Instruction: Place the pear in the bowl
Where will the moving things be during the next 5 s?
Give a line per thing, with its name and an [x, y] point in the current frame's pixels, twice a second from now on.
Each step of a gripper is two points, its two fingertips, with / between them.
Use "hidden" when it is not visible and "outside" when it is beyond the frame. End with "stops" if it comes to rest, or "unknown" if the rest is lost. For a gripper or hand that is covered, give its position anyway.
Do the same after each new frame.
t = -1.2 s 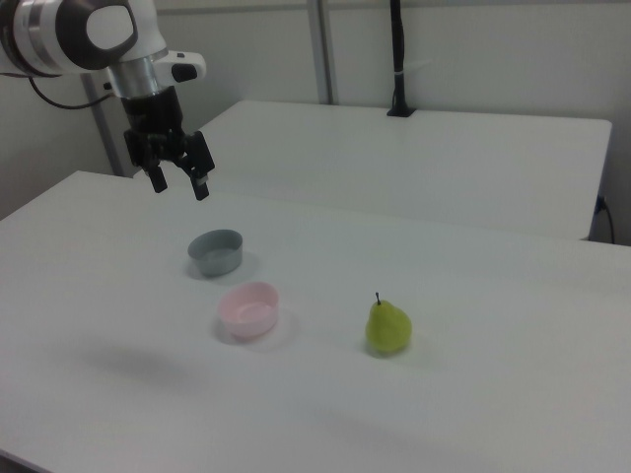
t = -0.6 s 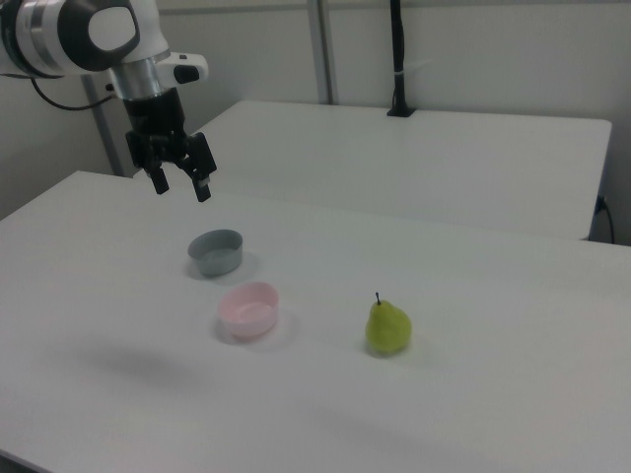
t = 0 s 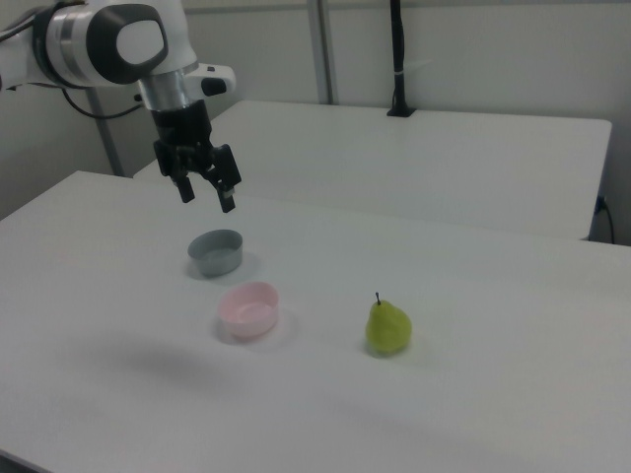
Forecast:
green pear: [388, 328] [388, 328] [388, 328] [388, 328] [388, 328] [391, 315] [388, 298] [335, 288] [282, 277] [234, 268] [239, 278]
gripper: [228, 210]/[191, 201] [322, 235]/[281, 225] [384, 287]/[341, 273] [405, 321]/[363, 307] [410, 331]/[369, 316] [408, 333]/[375, 324] [411, 302]/[377, 294] [375, 245]/[340, 240] [299, 246]/[266, 242] [249, 272]/[217, 270] [251, 285]/[219, 282]

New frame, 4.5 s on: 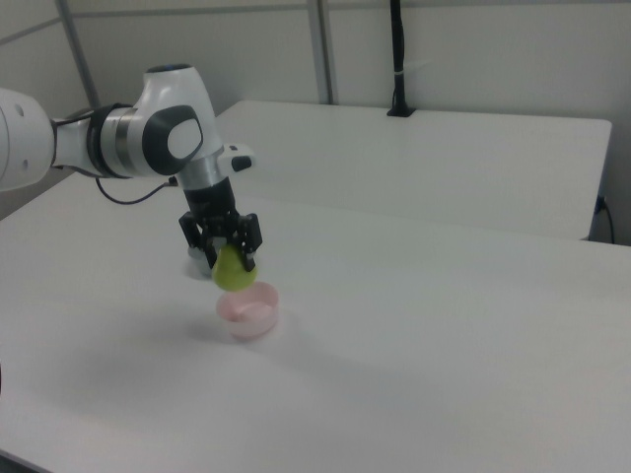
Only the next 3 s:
green pear: [234, 267] [238, 278] [243, 289] [246, 301] [247, 307] stops
gripper: [250, 269]/[218, 266] [251, 284]/[218, 282] [259, 290]/[227, 287] [261, 294]/[226, 290] [265, 281]/[226, 275] [231, 221]/[197, 215] [213, 209]/[179, 199]

